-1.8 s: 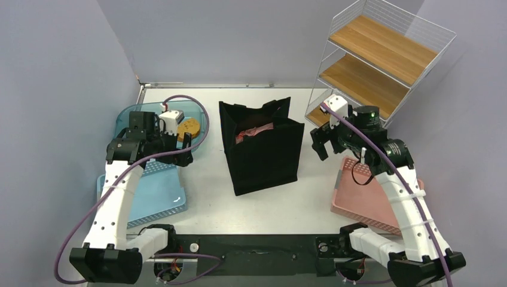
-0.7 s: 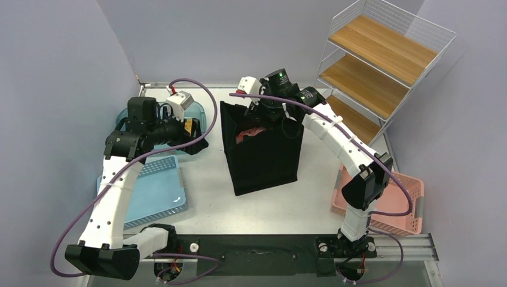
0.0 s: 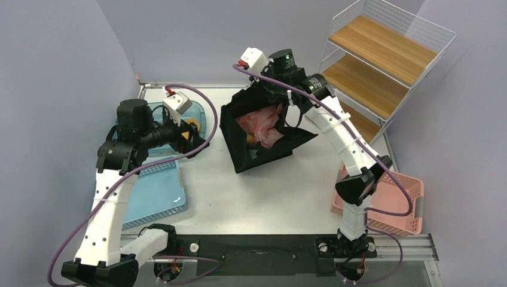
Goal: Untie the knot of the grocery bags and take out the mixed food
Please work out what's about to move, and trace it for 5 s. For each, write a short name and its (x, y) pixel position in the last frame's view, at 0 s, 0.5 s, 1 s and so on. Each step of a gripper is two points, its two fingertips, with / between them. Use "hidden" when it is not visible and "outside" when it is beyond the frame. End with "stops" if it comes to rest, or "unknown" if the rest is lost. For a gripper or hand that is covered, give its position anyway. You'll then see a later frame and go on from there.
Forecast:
black tote bag: (262, 128) (268, 132) (264, 135) (259, 138) (255, 141) (253, 140) (256, 138) (259, 118) (263, 84) (265, 72) (266, 73)
pink plastic bag: (261, 128) (260, 130) (259, 135) (259, 139) (258, 144) (257, 144) (245, 100) (219, 68) (202, 86) (206, 111) (233, 128)
green food packet: hidden hidden hidden hidden hidden hidden hidden (261, 126) (263, 96) hidden hidden
robot's left gripper: (193, 128)/(209, 143) (241, 151)/(243, 166) (256, 120)/(257, 124) (235, 124)/(238, 141) (256, 133)/(257, 156) (257, 141)/(257, 143) (251, 110)/(251, 112) (203, 49)/(205, 51) (191, 78)/(193, 79) (198, 100)/(199, 102) (215, 119)/(216, 121)
robot's right gripper: (261, 90)/(262, 88) (270, 109)/(271, 107) (263, 103)/(264, 102) (260, 107)/(261, 106) (258, 109)/(259, 108) (260, 106)/(262, 105) (268, 97)/(270, 96) (268, 77)/(270, 76) (271, 36)/(272, 36) (266, 24)/(283, 20) (266, 15)/(288, 7)

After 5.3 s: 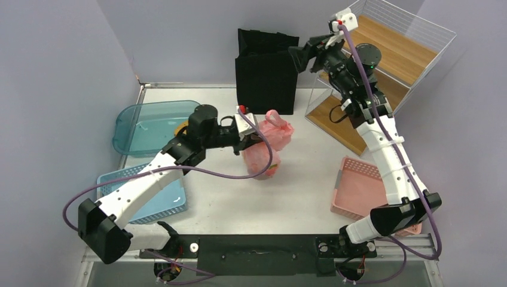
pink plastic bag: (265, 147) (257, 179) (247, 185) (245, 185) (243, 187) (246, 185) (249, 177) (250, 177) (252, 178) (253, 179) (256, 181)
robot's left gripper: (263, 137)/(263, 139) (238, 184)/(238, 186) (224, 173)/(222, 194) (208, 162)/(213, 183) (199, 150)/(212, 168) (206, 152)/(216, 168) (220, 144)/(225, 155) (236, 149)/(239, 161) (241, 149)/(244, 170) (246, 165)/(246, 176) (242, 185)/(241, 193)
robot's right gripper: (290, 48)/(309, 39) (299, 115)/(314, 108) (289, 147)/(300, 134) (262, 170)/(268, 155) (247, 180)/(250, 166) (252, 166)/(252, 164) (248, 151)/(249, 149) (248, 151)/(249, 149) (249, 151)/(249, 150) (252, 148)/(253, 146) (259, 142)/(260, 141)

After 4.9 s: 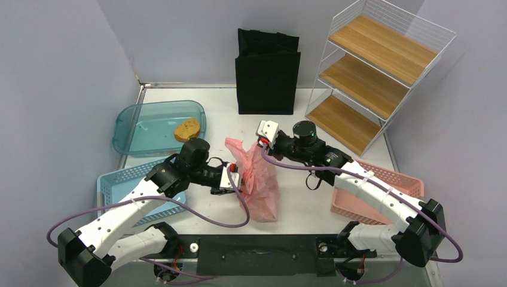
pink plastic bag: (256, 181) (255, 180) (254, 178) (254, 177) (252, 171) (254, 170) (252, 167) (248, 147) (255, 160) (251, 163) (248, 165)
red chili pepper: hidden hidden hidden hidden hidden hidden hidden hidden (268, 144) (265, 152) (264, 153)
robot's left gripper: (244, 183)/(243, 192) (231, 187)/(231, 194) (223, 157)/(227, 176) (241, 166)/(242, 170) (220, 156)/(220, 157) (225, 154)/(225, 156) (222, 144)/(222, 146) (209, 114)/(210, 115) (216, 197)/(215, 199) (214, 160)/(216, 183) (222, 136)/(231, 144)
robot's right gripper: (258, 143)/(258, 142) (260, 142)/(261, 140) (260, 140)/(261, 139) (260, 139)/(261, 138) (280, 134)/(281, 132) (258, 131)/(268, 116) (260, 137)/(264, 129) (278, 111)/(279, 110) (280, 134)/(281, 133) stops

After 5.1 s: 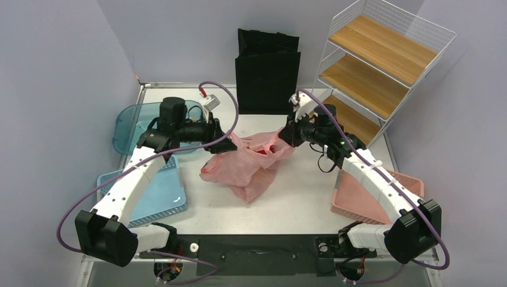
pink plastic bag: (248, 165) (254, 163) (257, 163) (254, 163) (252, 163) (252, 166) (252, 150) (243, 159) (233, 174) stops
red chili pepper: (264, 153) (266, 154) (266, 155) (266, 155) (267, 153) (263, 157) hidden hidden (245, 166) stops
yellow bananas: hidden hidden (254, 152) (254, 153) (255, 151) (253, 154) (256, 149) (246, 155) (236, 162) (240, 156) (242, 157)
robot's left gripper: (233, 142)/(237, 147) (229, 110)/(229, 112) (222, 199)/(222, 201) (221, 182)/(218, 205) (217, 147)/(226, 171) (209, 149)/(226, 160) (217, 155)/(218, 156) (206, 141)/(207, 142) (197, 159)/(202, 175) (228, 145)/(229, 149) (228, 187)/(228, 188)
robot's right gripper: (278, 134)/(279, 134) (287, 109)/(288, 109) (289, 147)/(290, 147) (290, 136)/(299, 133) (271, 123)/(283, 107) (257, 147)/(266, 129) (274, 137)/(275, 136) (272, 146)/(273, 145) (264, 167)/(265, 166) (257, 155)/(257, 154) (261, 151)/(262, 151)

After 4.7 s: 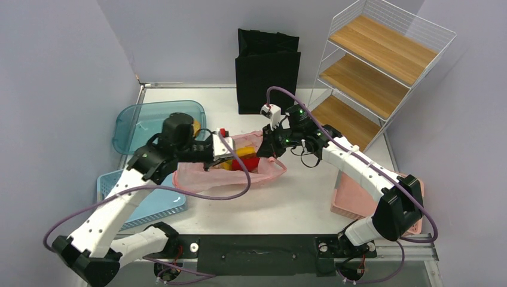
pink plastic bag: (231, 166) (232, 172) (231, 179) (229, 180) (227, 176) (227, 174) stops
red chili pepper: (244, 164) (248, 165) (250, 165) (250, 164) (249, 163) (249, 162) (245, 157) (212, 119) (135, 120) (150, 189) (154, 194)
robot's left gripper: (236, 156)/(236, 158) (223, 207)/(223, 209) (235, 177)/(236, 182) (247, 169)/(247, 174) (246, 159)/(244, 178) (245, 166)/(244, 171) (240, 163)/(240, 173) (232, 143)/(235, 151) (124, 128)/(132, 131) (141, 196)/(145, 203) (138, 186)/(148, 201)

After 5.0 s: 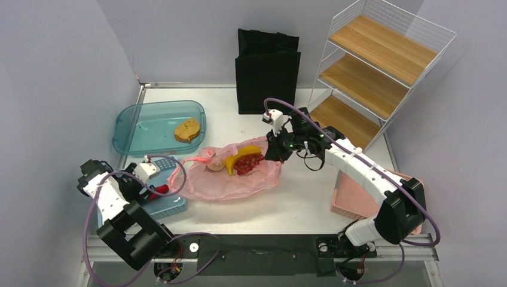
pink plastic bag: (227, 171) (227, 172) (227, 172) (227, 171) (227, 166) (227, 162) (226, 161) (226, 161) (226, 163) (230, 166) (230, 166)
round cream-colored vegetable: (216, 163) (216, 163) hidden hidden hidden hidden hidden hidden (191, 110) (149, 139) (142, 180)
robot's left gripper: (137, 186)/(148, 200) (142, 130)/(155, 144) (242, 168)/(241, 174) (232, 164)/(233, 166) (215, 157)/(215, 161) (221, 156)/(222, 168) (219, 158)/(219, 167) (227, 146)/(228, 152) (225, 127)/(228, 132) (127, 123)/(134, 124) (143, 189)/(149, 191)

